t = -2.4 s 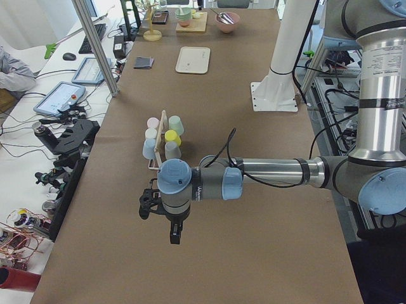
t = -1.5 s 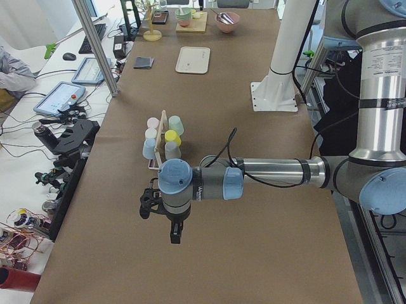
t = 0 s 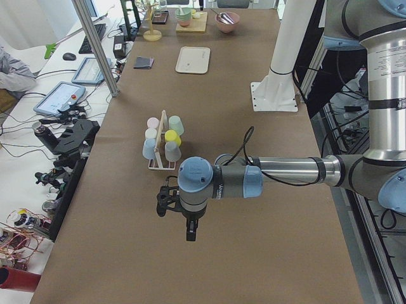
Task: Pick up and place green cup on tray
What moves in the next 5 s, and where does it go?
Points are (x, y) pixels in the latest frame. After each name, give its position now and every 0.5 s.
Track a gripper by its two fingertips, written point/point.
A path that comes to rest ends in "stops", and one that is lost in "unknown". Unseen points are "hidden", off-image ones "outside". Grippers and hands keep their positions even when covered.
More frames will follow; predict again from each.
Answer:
robot's left gripper: (191, 235)/(194, 210) (195, 230)/(195, 205) (191, 223)/(191, 198) (177, 200)/(183, 177) (176, 174)/(186, 155) (183, 150)/(196, 137) (184, 142)/(198, 132) (182, 127)/(196, 120) (177, 111)/(194, 108) (176, 98)/(194, 98) (181, 101)/(199, 103)
robot's right gripper: (202, 10)/(202, 5) (202, 10)/(203, 5) (204, 9)/(204, 4) (200, 12)/(200, 7) (197, 24)/(198, 20) (194, 32)/(196, 28) (192, 40)/(194, 35) (195, 47)/(197, 43) (197, 50)/(198, 46) stops

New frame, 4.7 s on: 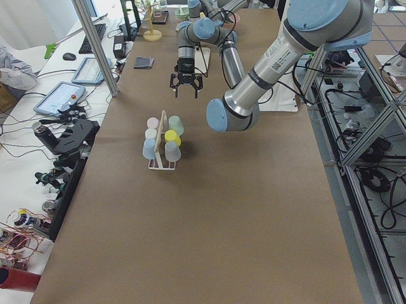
cream tray: (193, 60) (193, 60) (190, 59) (183, 54) (179, 55) (180, 62) (182, 70) (185, 76) (186, 79) (186, 82) (186, 85)
robot's left gripper: (177, 98)/(196, 99) (179, 102)/(197, 105) (175, 105)/(192, 110) (177, 111)/(192, 117) (177, 114)/(191, 120) (177, 114)/(191, 121) (179, 113)/(192, 119) (177, 115)/(188, 123) (174, 118)/(185, 126) (171, 121)/(182, 129) (167, 122)/(178, 130)
robot's right gripper: (198, 50)/(198, 48) (198, 48)/(198, 48) (195, 47)/(195, 46) (188, 42)/(188, 42) (182, 41)/(182, 41) (185, 51)/(185, 51) (187, 58)/(187, 58) (191, 63)/(191, 63) (191, 66)/(191, 65) (192, 68)/(192, 68) (191, 70)/(191, 70)

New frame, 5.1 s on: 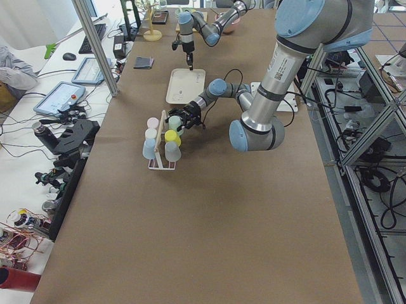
green cup: (176, 125) (175, 126) (174, 126) (174, 125) (174, 125) (176, 118) (178, 110) (182, 105) (187, 101) (184, 89) (183, 81)
cream tray: (186, 86) (187, 88) (188, 91) (189, 91) (189, 92) (189, 93) stops
robot's left gripper: (166, 123)/(177, 130) (164, 125)/(175, 133) (164, 125)/(173, 132) (164, 124)/(173, 130) (164, 124)/(172, 129) (165, 119)/(173, 123) (167, 108)/(176, 113) (177, 104)/(188, 110) (182, 106)/(191, 111) (179, 99)/(184, 97) (184, 88)/(187, 81)
robot's right gripper: (191, 70)/(191, 70) (191, 72)/(191, 72) (193, 75)/(193, 74) (193, 75)/(193, 75) (193, 75)/(193, 75) (193, 76)/(193, 75) (192, 76)/(192, 76) (193, 77)/(193, 76) (191, 77)/(192, 71) (187, 68)/(188, 62) (184, 55)/(185, 50)

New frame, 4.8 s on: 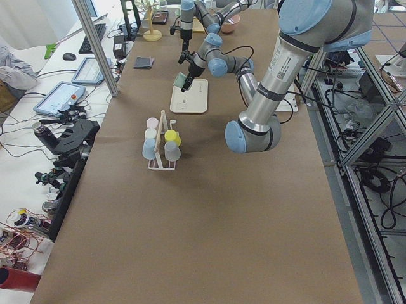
green cup: (182, 81) (184, 80) (186, 81) (188, 86) (186, 88) (184, 88) (183, 89) (185, 89) (188, 89) stops
robot's left gripper: (182, 92)/(185, 86) (185, 85)/(188, 78) (182, 89)/(186, 84) (186, 93)/(188, 88) (184, 96)/(186, 90) (180, 96)/(182, 90) (179, 96)/(180, 90) (180, 97)/(182, 91) (184, 97)/(186, 91) (187, 97)/(190, 88) (191, 92)/(195, 83)
robot's right gripper: (184, 59)/(186, 54) (185, 44)/(184, 37) (185, 22)/(183, 14) (191, 1)/outside outside (197, 2)/outside (196, 4)/outside stops

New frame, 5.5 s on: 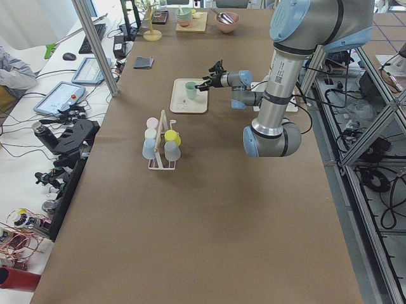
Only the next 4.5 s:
robot's left gripper: (195, 87)/(202, 79) (182, 83)/(191, 75) (148, 96)/(158, 88) (128, 130)/(138, 117) (154, 180)/(158, 160) (186, 210)/(184, 186) (190, 217)/(190, 193) (193, 225)/(194, 200) (191, 225)/(191, 200) (194, 223)/(194, 199)

